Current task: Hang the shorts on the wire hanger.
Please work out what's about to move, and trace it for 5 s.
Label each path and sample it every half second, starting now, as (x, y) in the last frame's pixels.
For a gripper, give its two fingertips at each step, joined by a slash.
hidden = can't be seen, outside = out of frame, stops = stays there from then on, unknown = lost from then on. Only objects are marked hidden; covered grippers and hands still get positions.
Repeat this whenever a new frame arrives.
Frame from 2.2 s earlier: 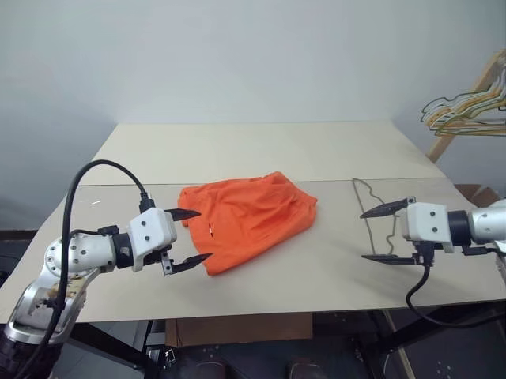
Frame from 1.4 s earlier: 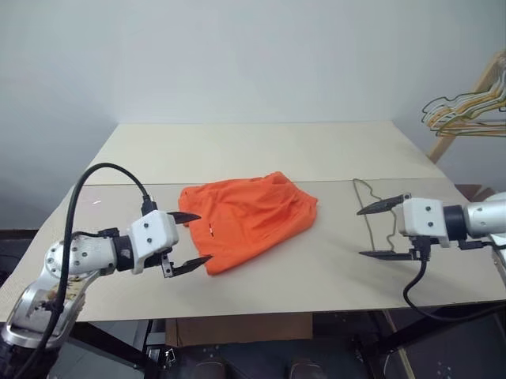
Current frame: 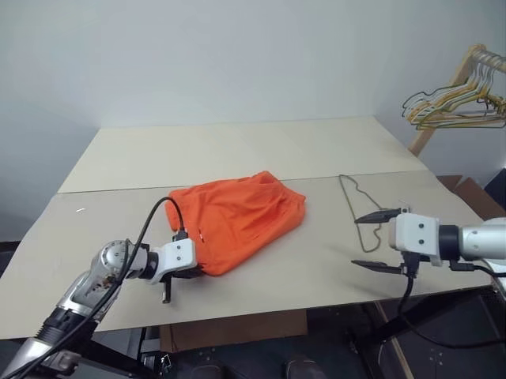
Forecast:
orange shorts: (232, 219) (229, 225) (230, 230) (231, 234) (235, 238) (238, 180) (232, 127) (236, 206) (242, 242) (242, 250) (238, 250)
left gripper: (203, 269)/(204, 273) (187, 278)/(187, 282) (174, 282)/(175, 286) (173, 285)/(173, 289) (173, 279)/(173, 283) (155, 160)/(156, 163) (135, 76)/(137, 79) (159, 240)/(160, 244) (174, 306)/(173, 322) (184, 302)/(182, 333) (200, 269)/(201, 307)
right gripper: (353, 222)/(351, 261) (325, 213)/(323, 246) (306, 219)/(307, 238) (307, 235)/(309, 240) (314, 244)/(315, 249) (328, 164)/(328, 169) (328, 108)/(327, 113) (317, 219)/(318, 223) (322, 261)/(328, 274) (328, 258)/(336, 280) (333, 232)/(335, 254)

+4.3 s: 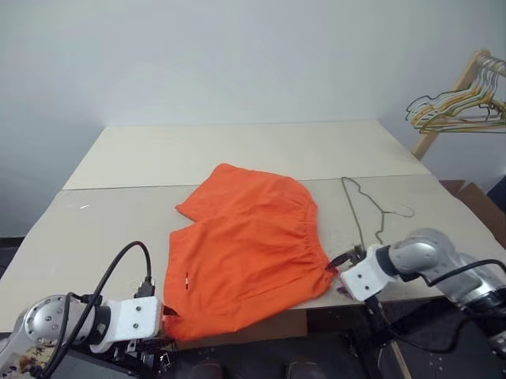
orange shorts: (244, 249) (239, 250) (235, 251) (232, 252) (230, 253) (229, 253) (231, 253) stops
green wire hanger: (369, 213) (363, 210) (357, 208) (352, 207) (346, 193) (313, 151) (270, 126) (258, 132) (254, 138) (230, 135) (236, 138)
left gripper: (179, 313)/(176, 341) (195, 280)/(195, 316) (210, 247)/(214, 290) (220, 230)/(226, 277) (218, 212)/(230, 250) (222, 166)/(242, 182) (233, 139)/(251, 139) (237, 139)/(247, 139) (239, 140)/(242, 141) (205, 140)/(208, 144) (202, 149)/(204, 152)
right gripper: (327, 266)/(337, 289) (331, 241)/(335, 262) (336, 216)/(334, 236) (338, 211)/(334, 222) (337, 214)/(336, 218) (316, 192)/(314, 196) (287, 179)/(285, 182) (282, 183)/(277, 190) (287, 183)/(276, 199) (314, 199)/(309, 228) (289, 212)/(294, 230)

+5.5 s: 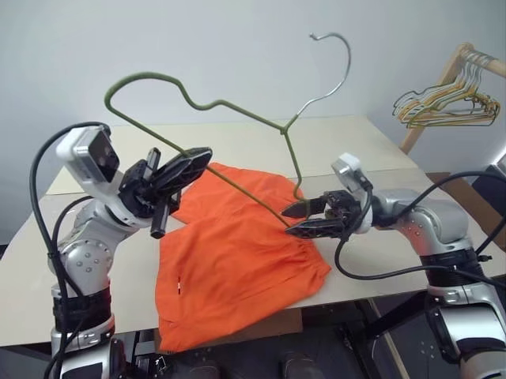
orange shorts: (236, 249) (236, 249) (236, 249) (232, 251) (229, 253) (226, 252) (224, 251) (216, 251) (208, 253) (213, 249) (207, 251)
green wire hanger: (242, 138) (248, 130) (315, 165) (348, 216) (359, 246) (343, 243) (332, 237) (328, 234) (322, 237) (332, 234) (320, 243)
left gripper: (210, 148)/(212, 152) (223, 159)/(228, 172) (232, 219)/(240, 250) (239, 238)/(242, 277) (242, 245)/(243, 288) (241, 248)/(242, 289) (241, 250)/(242, 291) (240, 251)/(242, 292) (242, 252)/(244, 292) stops
right gripper: (281, 213)/(285, 231) (284, 215)/(284, 220) (329, 232)/(329, 236) (363, 270)/(363, 274) (377, 294)/(377, 298) (363, 291)/(363, 295) (351, 279)/(351, 283) (352, 277)/(352, 280) (350, 280)/(350, 284) (356, 274)/(356, 278) (352, 289)/(352, 293)

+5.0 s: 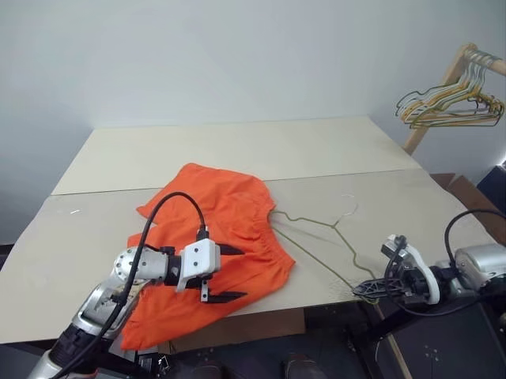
orange shorts: (207, 251) (206, 250) (204, 251) (203, 251) (204, 250) (204, 250) (204, 248) (203, 247) (201, 249) (198, 251) (196, 252)
green wire hanger: (320, 243) (313, 238) (309, 238) (303, 235) (293, 224) (285, 216) (277, 210) (269, 203) (259, 204) (250, 209) (247, 207)
left gripper: (245, 253)/(248, 294) (245, 257)/(247, 298) (243, 265)/(247, 302) (243, 272)/(247, 306) (243, 274)/(247, 309) (239, 250)/(244, 286) (227, 188)/(237, 226) (216, 126)/(230, 166) (214, 141)/(212, 180) (221, 175)/(208, 209) (216, 194)/(215, 203)
right gripper: (352, 289)/(352, 293) (343, 281)/(343, 285) (340, 282)/(340, 286) (334, 277)/(334, 281) (319, 262)/(319, 266) (309, 253)/(309, 257) (305, 248)/(305, 252) (301, 244)/(301, 247) (298, 243)/(298, 247) (293, 245)/(293, 248) (291, 241)/(291, 244)

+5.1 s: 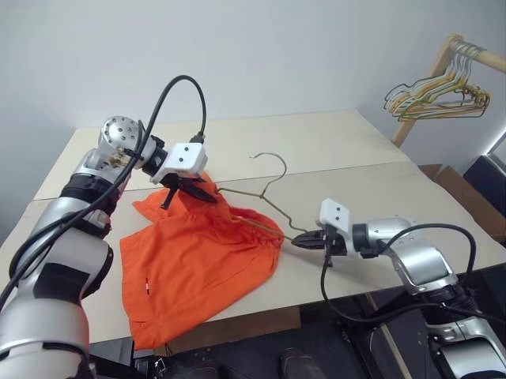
orange shorts: (195, 253) (196, 252) (194, 252) (192, 253) (198, 255) (227, 261) (241, 263) (267, 257) (269, 257) (269, 257) (273, 251)
green wire hanger: (247, 207) (247, 202) (246, 197) (245, 195) (247, 195) (251, 201) (252, 205) (261, 196) (260, 199) (261, 198) (265, 195)
left gripper: (215, 197)/(216, 201) (215, 193)/(216, 197) (214, 188)/(215, 192) (213, 186)/(214, 189) (214, 186)/(215, 190) (215, 190)/(216, 194) (217, 195)/(217, 199) (220, 190)/(221, 194) (219, 190)/(219, 194) (218, 189)/(219, 193) (216, 184)/(217, 188)
right gripper: (291, 240)/(291, 243) (315, 224)/(308, 236) (310, 223)/(296, 238) (278, 238)/(265, 246) (276, 246)/(275, 249) (308, 246)/(307, 249) (323, 247)/(323, 250) (345, 228)/(345, 232) (346, 232)/(346, 236) (347, 231)/(347, 235) (348, 221)/(348, 225)

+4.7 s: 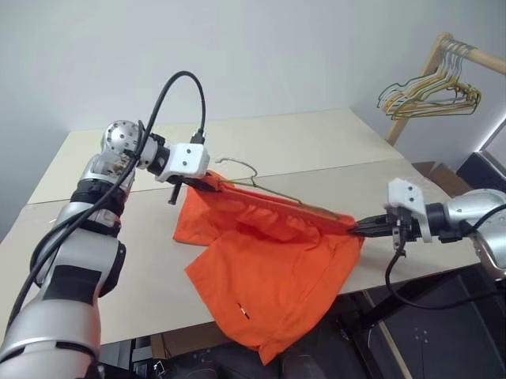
orange shorts: (270, 256) (276, 247) (275, 247) (270, 247) (265, 250) (264, 251) (264, 250) (263, 245) (265, 237) (304, 220) (370, 199)
green wire hanger: (262, 197) (267, 193) (266, 196) (263, 199) (261, 201) (261, 202) (261, 197) (261, 191) (270, 182) (334, 156) (427, 150)
left gripper: (217, 187)/(218, 191) (216, 182)/(216, 186) (219, 184)/(218, 188) (221, 185)/(220, 189) (221, 184)/(221, 188) (221, 185)/(221, 189) (220, 181)/(220, 185) (217, 168)/(219, 186) (208, 151)/(214, 186) (198, 112)/(218, 145) (217, 119)/(241, 152)
right gripper: (347, 228)/(347, 232) (349, 216)/(349, 220) (333, 203)/(333, 207) (315, 198)/(315, 202) (300, 196)/(302, 216) (299, 197)/(295, 226) (295, 207)/(293, 216) (297, 205)/(296, 209) (307, 200)/(306, 204) (355, 190)/(355, 194) (417, 173)/(417, 177)

